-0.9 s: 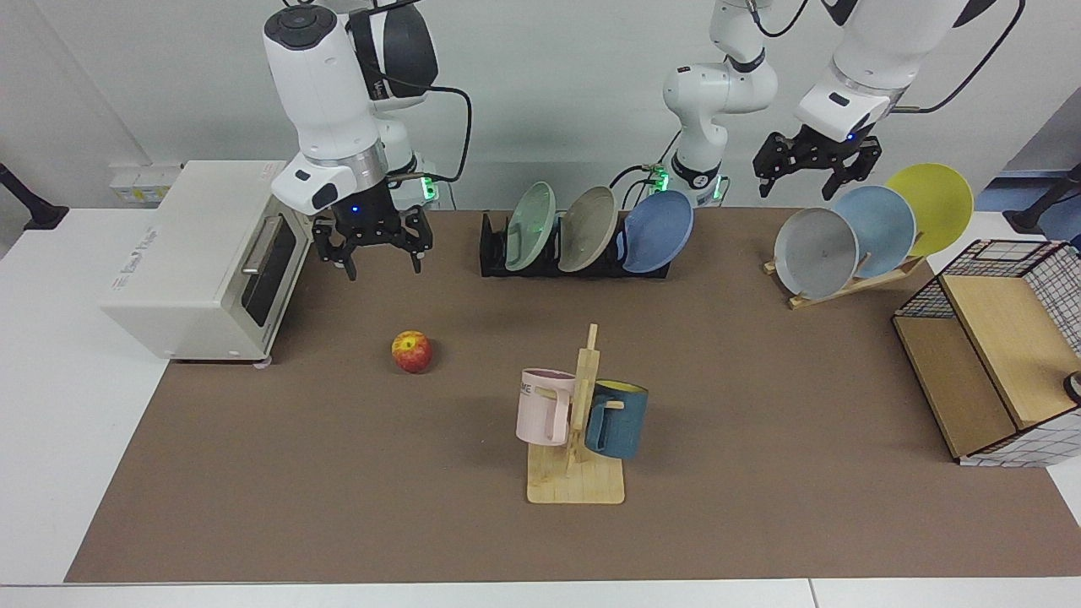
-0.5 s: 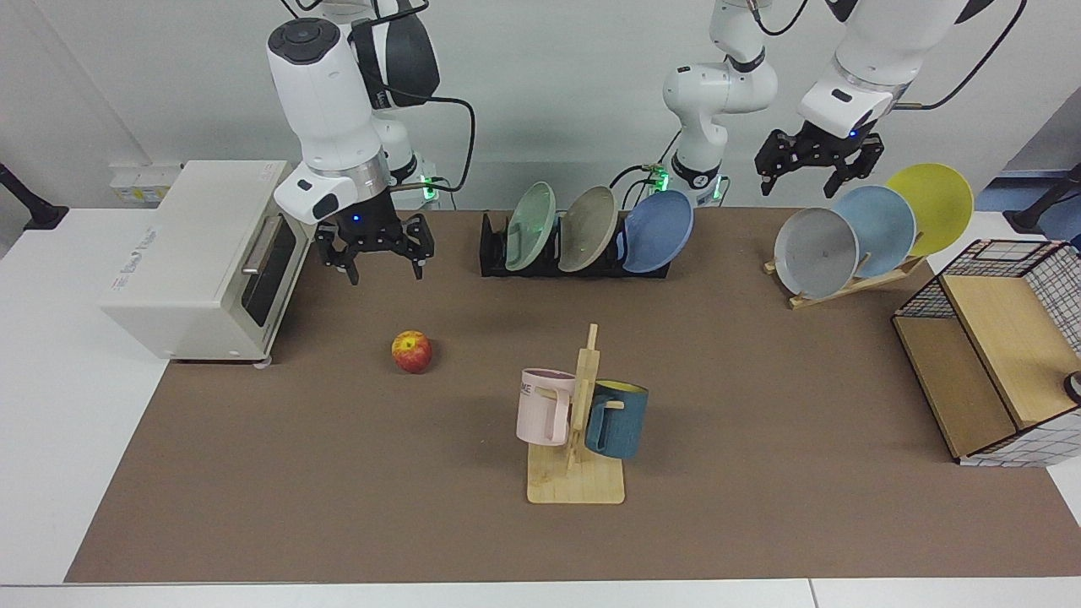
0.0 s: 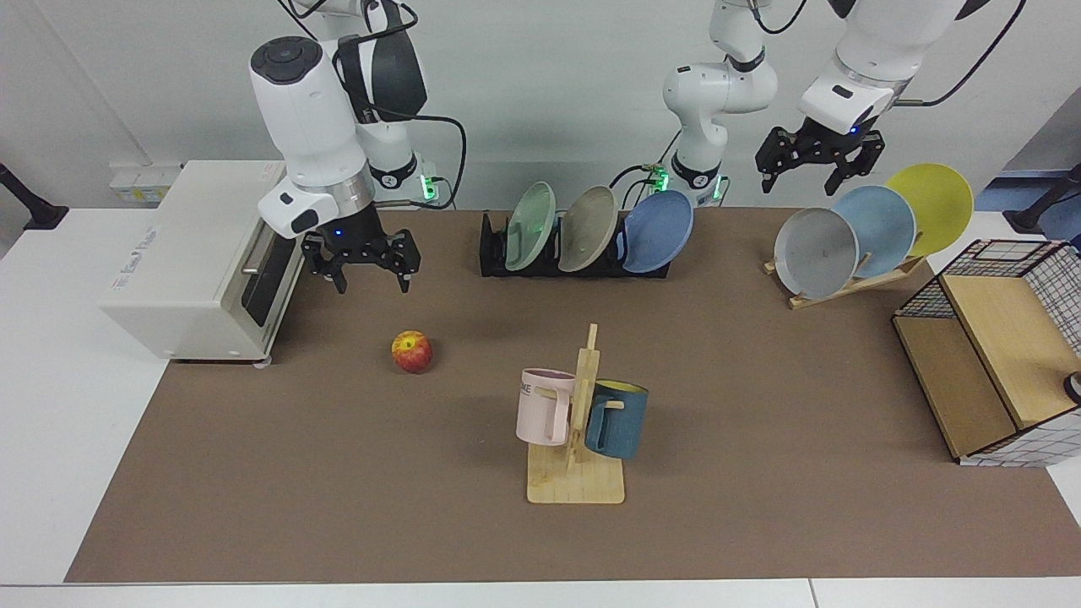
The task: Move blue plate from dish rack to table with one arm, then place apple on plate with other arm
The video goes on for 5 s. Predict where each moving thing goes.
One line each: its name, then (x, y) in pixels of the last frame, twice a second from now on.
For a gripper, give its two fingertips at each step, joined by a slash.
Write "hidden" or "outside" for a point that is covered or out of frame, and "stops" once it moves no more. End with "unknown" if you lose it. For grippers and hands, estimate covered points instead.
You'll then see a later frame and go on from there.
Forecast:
blue plate: (655, 231) (655, 231) (655, 231) (655, 231) (658, 230) (669, 227) (673, 235) (666, 279) (636, 329) (597, 343) (587, 349)
red apple: (410, 351) (410, 351) (410, 351) (410, 351) (408, 349) (399, 340) (385, 315) (371, 291) (354, 289) (353, 280) (395, 271)
robot's left gripper: (767, 191)/(826, 192) (732, 199)/(785, 201) (686, 215)/(731, 220) (670, 227)/(711, 231) (678, 231)/(695, 233) (696, 226)/(700, 226) (717, 218)/(722, 218) (703, 268)/(708, 268) (676, 332)/(681, 333) (625, 329)/(633, 329) (631, 325)/(648, 327)
robot's right gripper: (348, 295)/(406, 294) (374, 356)/(425, 356) (386, 356)/(432, 359) (391, 360)/(435, 363) (399, 363)/(433, 365) (388, 356)/(424, 358) (366, 317)/(407, 318) (360, 304)/(402, 304) (335, 305)/(379, 305) (338, 292)/(382, 291) (367, 287)/(410, 284)

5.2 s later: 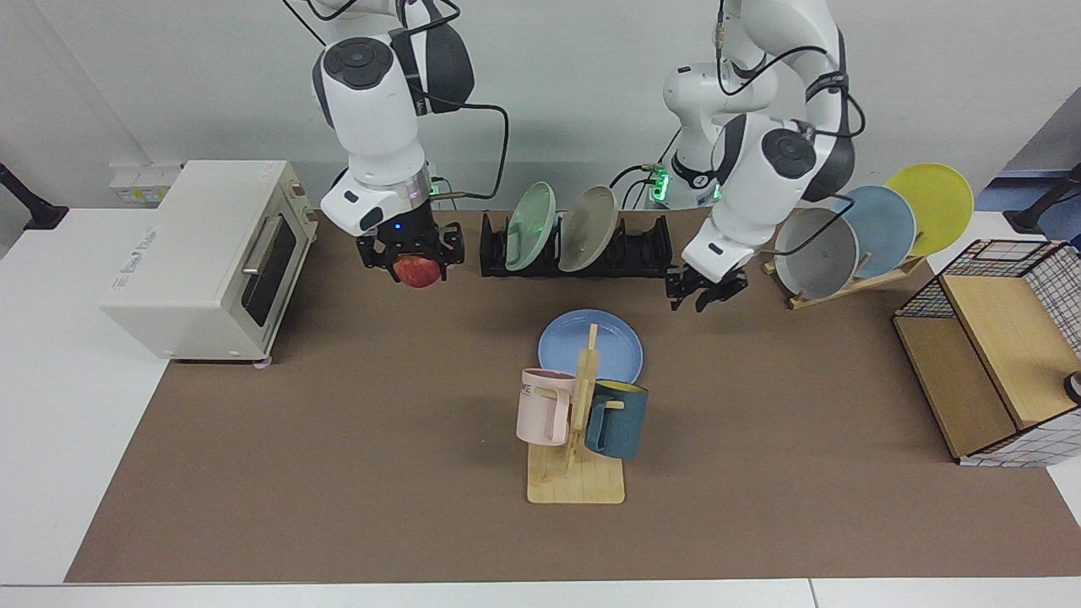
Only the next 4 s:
red apple: (417, 267) (496, 282) (535, 289) (568, 312) (586, 339) stops
robot's left gripper: (673, 309)/(695, 310) (750, 231)/(806, 239) (760, 224)/(818, 233) (771, 218)/(829, 225) (765, 209)/(823, 217) (776, 205)/(836, 210) stops
robot's right gripper: (400, 282)/(443, 280) (479, 293)/(519, 295) (541, 305)/(577, 311) (569, 332)/(602, 340) (569, 347)/(603, 356) (541, 322)/(591, 335) (391, 311)/(449, 311) (282, 293)/(342, 284) (263, 276)/(323, 267)

